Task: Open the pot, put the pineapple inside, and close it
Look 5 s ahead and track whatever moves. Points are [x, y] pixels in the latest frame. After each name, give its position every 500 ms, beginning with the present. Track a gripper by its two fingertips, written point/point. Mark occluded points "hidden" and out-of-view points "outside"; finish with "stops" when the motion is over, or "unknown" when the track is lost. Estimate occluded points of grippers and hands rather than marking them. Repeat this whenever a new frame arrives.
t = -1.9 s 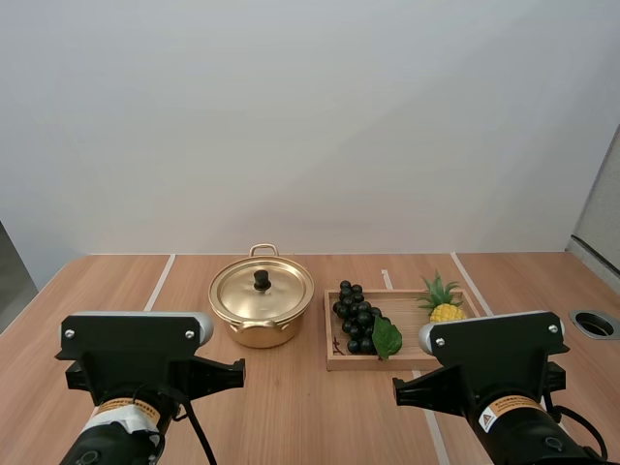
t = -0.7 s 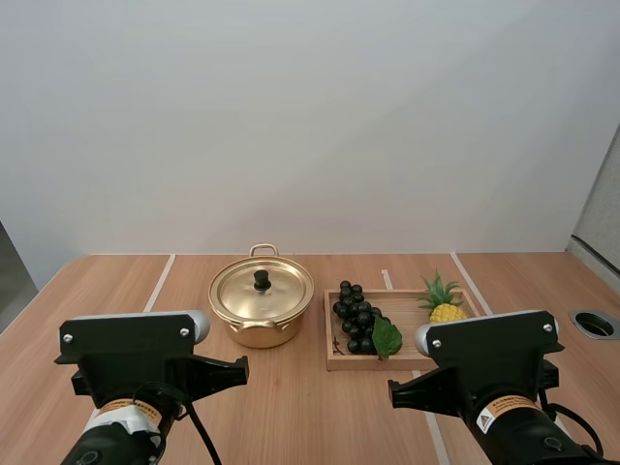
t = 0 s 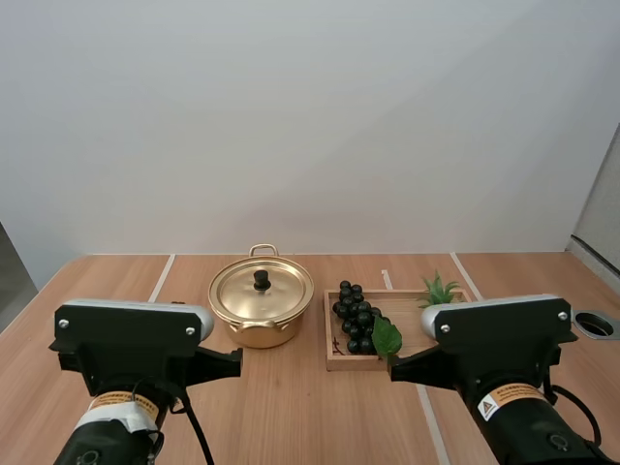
robot's left gripper: [180, 313]/[180, 313] [164, 187]/[164, 187] outside outside outside [238, 148]/[238, 148] [249, 206]/[251, 206] [239, 245]/[272, 251] [242, 273]/[275, 279] [254, 275]/[285, 287] [246, 277]/[277, 291]
robot's right gripper: [444, 321]/[444, 321] [477, 195]/[477, 195] [587, 22]/[588, 22] outside [499, 109]/[499, 109] [488, 189]/[488, 189] [483, 224]/[483, 224] [478, 241]/[478, 241] [478, 241]/[478, 241] [473, 240]/[473, 240] [471, 240]/[471, 240]

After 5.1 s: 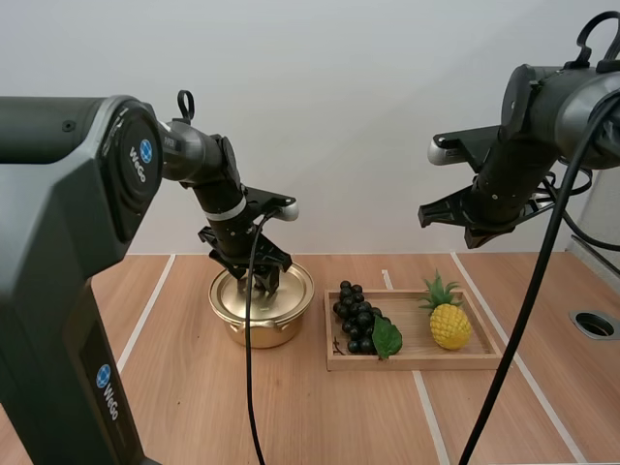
gold pot lid with black knob: [262, 289] [262, 289] [262, 247] [227, 42] hidden hidden hidden hidden hidden hidden hidden
yellow toy pineapple: [447, 316] [447, 316] [447, 316] [447, 316] [447, 316] [447, 316] [447, 316] [446, 315] [445, 313] [448, 299] [449, 127]
robot's left gripper: [247, 278]/[278, 291] [261, 283]/[275, 288] [261, 234]/[274, 239] [218, 23]/[239, 32] outside outside outside outside outside stops
robot's right gripper: [471, 240]/[471, 240] [471, 239]/[471, 239] [469, 233]/[469, 233] [466, 229]/[466, 229] [463, 248]/[463, 248] [438, 287]/[472, 284] [425, 312]/[470, 309] [424, 337]/[467, 333] [425, 339]/[462, 337] [428, 321]/[465, 317] [421, 149]/[462, 147]

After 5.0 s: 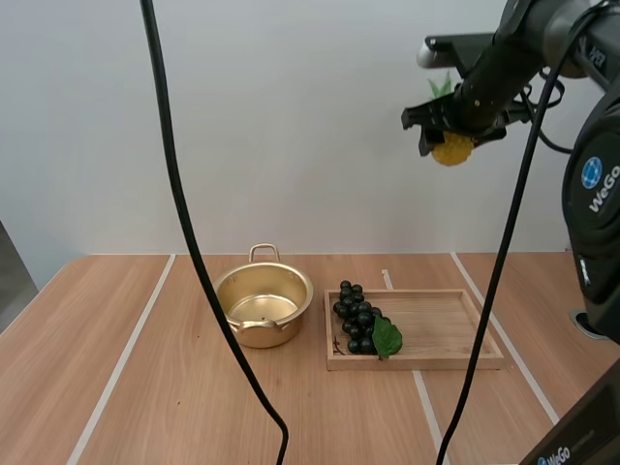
yellow toy pineapple: [449, 127] [318, 126] [250, 211] [263, 263] [265, 281] [269, 300] stops
robot's right gripper: [421, 149]/[462, 147] [282, 158]/[317, 146] [237, 241]/[267, 223] [257, 303]/[284, 283] [256, 310]/[280, 288] [257, 330]/[281, 309] [261, 327]/[285, 305] [260, 325]/[287, 300] [253, 297]/[281, 272] [244, 238]/[276, 213] [344, 136]/[386, 113]

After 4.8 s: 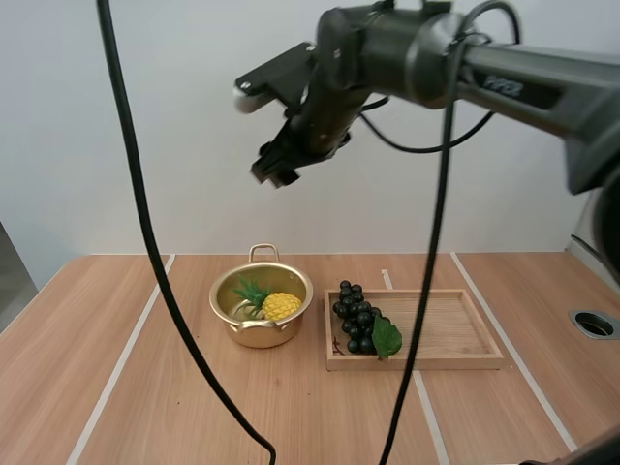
gold pot lid with black knob: hidden hidden [228, 25] [239, 146] [245, 229] [248, 263] [257, 275] [263, 278] [259, 268] [256, 280] [258, 286]
robot's left gripper: outside outside outside/[238, 6] [240, 150]/[256, 156] [243, 222]/[258, 226] [246, 256]/[259, 260] [265, 269]/[277, 274] [260, 271]/[273, 276] [257, 260]/[270, 265] [254, 271]/[267, 276] [257, 277]/[269, 282]
robot's right gripper: [272, 183]/[310, 158] [473, 47]/[475, 46] [484, 54]/[485, 53] [459, 139]/[459, 139] [445, 184]/[445, 184] [442, 194]/[442, 194] stops

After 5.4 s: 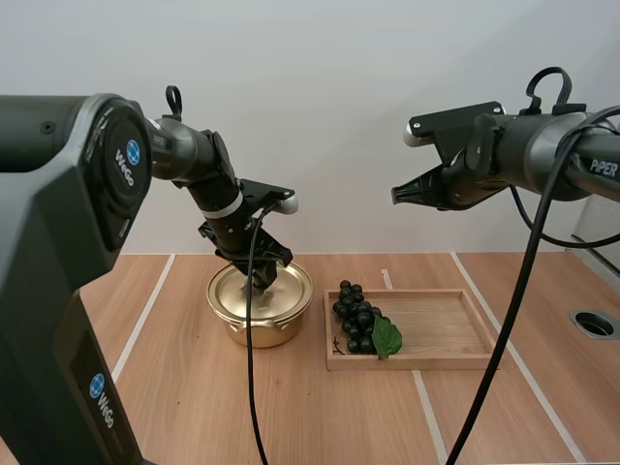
robot's left gripper: [253, 272]/[276, 282] [248, 256]/[280, 272] [232, 137]/[273, 160] [172, 6]/[240, 40] outside outside [111, 171]/[111, 171] [155, 255]/[155, 255] [175, 309]/[175, 309] [178, 329]/[178, 329] [180, 329]/[180, 329]
robot's right gripper: [441, 197]/[441, 197] [441, 197]/[441, 197] [441, 197]/[441, 197] [453, 155]/[453, 155] [507, 92]/[507, 92] [518, 126]/[519, 126] [494, 178]/[494, 178] [469, 240]/[470, 240] [455, 310]/[455, 310] [454, 358]/[454, 358] [449, 359]/[449, 359]

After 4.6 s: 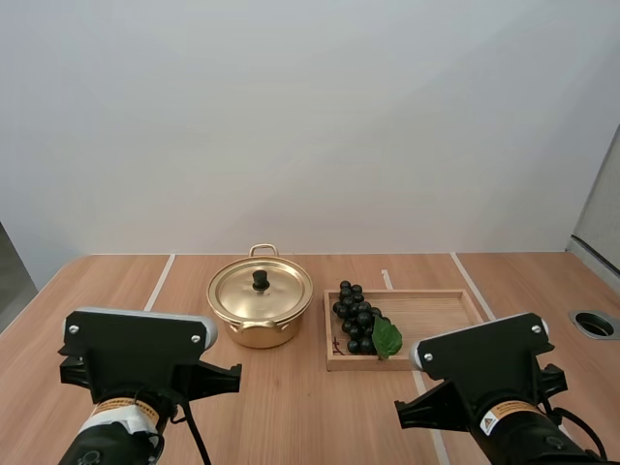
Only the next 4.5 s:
robot's right gripper: [453, 368]/[453, 368] [449, 357]/[449, 357] [449, 355]/[450, 355] [450, 355]/[450, 355] [441, 342]/[441, 342] [443, 344]/[443, 344] stops

